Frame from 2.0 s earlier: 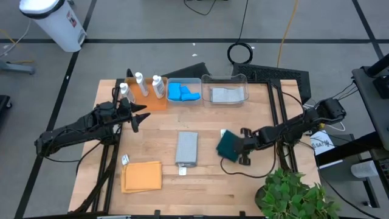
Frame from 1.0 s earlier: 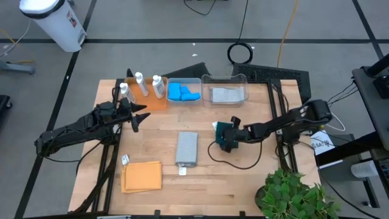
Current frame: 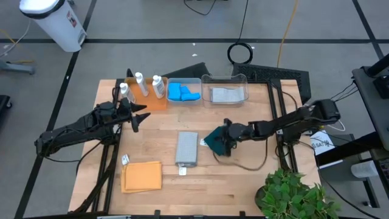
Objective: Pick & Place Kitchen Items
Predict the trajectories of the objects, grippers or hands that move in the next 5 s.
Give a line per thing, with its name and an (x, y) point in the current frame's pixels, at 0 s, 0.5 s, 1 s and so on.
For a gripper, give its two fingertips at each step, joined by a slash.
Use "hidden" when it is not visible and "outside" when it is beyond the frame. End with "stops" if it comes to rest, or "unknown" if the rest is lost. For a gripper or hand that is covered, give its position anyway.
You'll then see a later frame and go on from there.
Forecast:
dark green cloth: (219, 141) (219, 141) (219, 141) (217, 142) (209, 142) (202, 140) (203, 137) (208, 132) (212, 119) (214, 104) (224, 82)
robot's right gripper: (211, 139)/(211, 139) (223, 132)/(227, 128) (227, 138)/(233, 134) (226, 142)/(231, 138) (218, 148)/(222, 144) (219, 142)/(222, 140) (217, 140)/(218, 140) (215, 132)/(215, 132) (216, 121)/(216, 121) (217, 102)/(217, 102) (226, 80)/(226, 80)

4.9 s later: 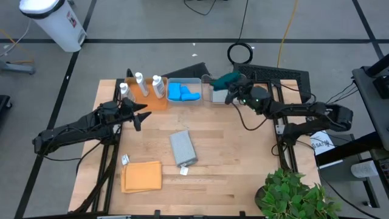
dark green cloth: (226, 81) (215, 86) (213, 90) (220, 91) (222, 92) (223, 92) (224, 93) stops
robot's right gripper: (226, 80)/(226, 80) (217, 84)/(217, 84) (214, 89)/(214, 89) (225, 90)/(225, 90) (233, 92)/(233, 92) (233, 91)/(235, 91) (226, 88)/(231, 86) (223, 87)/(223, 87) (223, 95)/(223, 95) (221, 87)/(221, 87) (215, 103)/(215, 103)

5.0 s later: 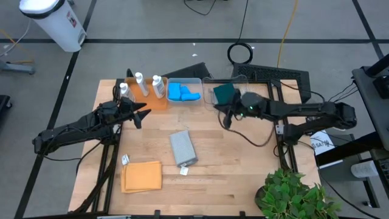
robot's left gripper: (147, 104)/(151, 110) (158, 118)/(160, 124) (167, 132)/(168, 139) (171, 128)/(173, 135) (174, 135)/(175, 142) (174, 140)/(174, 146) (173, 143)/(173, 144) (173, 136)/(173, 136) (179, 140)/(179, 140) (177, 149)/(177, 150) (177, 148)/(177, 149)
robot's right gripper: (215, 103)/(215, 103) (217, 121)/(217, 121) (217, 122)/(217, 122) (217, 122)/(217, 122) (216, 123)/(216, 123) (216, 123)/(216, 123) (216, 123)/(216, 123) (216, 123)/(216, 123) (216, 123)/(216, 123) (215, 122)/(215, 122) (206, 125)/(206, 122)

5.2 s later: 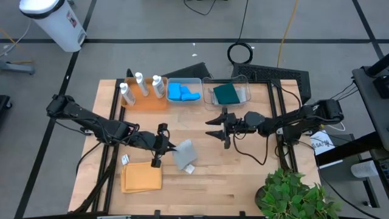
folded grey cloth: (184, 155) (186, 156) (186, 153) (186, 152) (186, 152) (187, 150) (190, 146) (194, 143) (197, 131) (212, 94) (213, 85)
robot's left gripper: (177, 148)/(177, 149) (179, 147)/(179, 148) (179, 145)/(179, 146) (178, 146)/(178, 146) (178, 142)/(178, 143) (179, 143)/(179, 144) (179, 143)/(179, 143) (180, 141)/(180, 144) stops
robot's right gripper: (206, 129)/(206, 122) (192, 146)/(190, 135) (193, 149)/(191, 139) (192, 145)/(190, 134) (189, 138)/(187, 126) (182, 143)/(180, 132) (184, 144)/(182, 135) (187, 140)/(186, 140) (199, 123)/(199, 123) (216, 85)/(216, 84) (223, 75)/(223, 75)

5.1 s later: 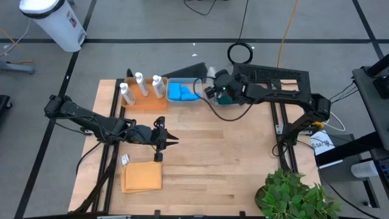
folded grey cloth: (212, 84) (210, 87) (212, 89) (217, 89) (223, 90) (228, 92) stops
robot's left gripper: (179, 139)/(179, 142) (179, 139)/(179, 142) (178, 139)/(178, 142) (178, 139)/(178, 142) (178, 139)/(178, 142) (178, 139)/(178, 142) (178, 139)/(178, 142) (178, 139)/(178, 142) (178, 139)/(178, 142) (177, 145)/(177, 148) (144, 178)/(144, 178)
robot's right gripper: (217, 76)/(217, 76) (207, 82)/(207, 82) (212, 84)/(212, 84) (224, 83)/(224, 83) (235, 85)/(235, 85) (241, 89)/(241, 89) (238, 88)/(240, 87) (230, 88)/(237, 85) (202, 104)/(207, 98) (195, 137)/(195, 129) (196, 139)/(196, 131)

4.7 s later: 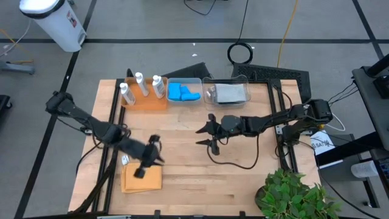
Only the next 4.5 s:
folded orange cloth: (142, 176) (142, 176) (153, 176) (179, 150) (179, 151) (179, 151) (179, 151) (180, 151) (187, 145) (189, 143)
robot's left gripper: (167, 160)/(166, 163) (142, 182)/(141, 182) (151, 178)/(151, 178) (182, 149)/(182, 149) (179, 137)/(179, 138) (166, 152)/(166, 152) (165, 154)/(165, 154) (167, 154)/(167, 154) (174, 156)/(174, 156) (181, 150)/(181, 150)
robot's right gripper: (196, 140)/(195, 131) (195, 139)/(195, 131) (195, 139)/(195, 131) (195, 138)/(196, 130) (199, 139)/(200, 133) (194, 146)/(198, 140) (191, 146)/(194, 141) (193, 145)/(194, 143) (198, 135)/(198, 135) (198, 131)/(199, 129)

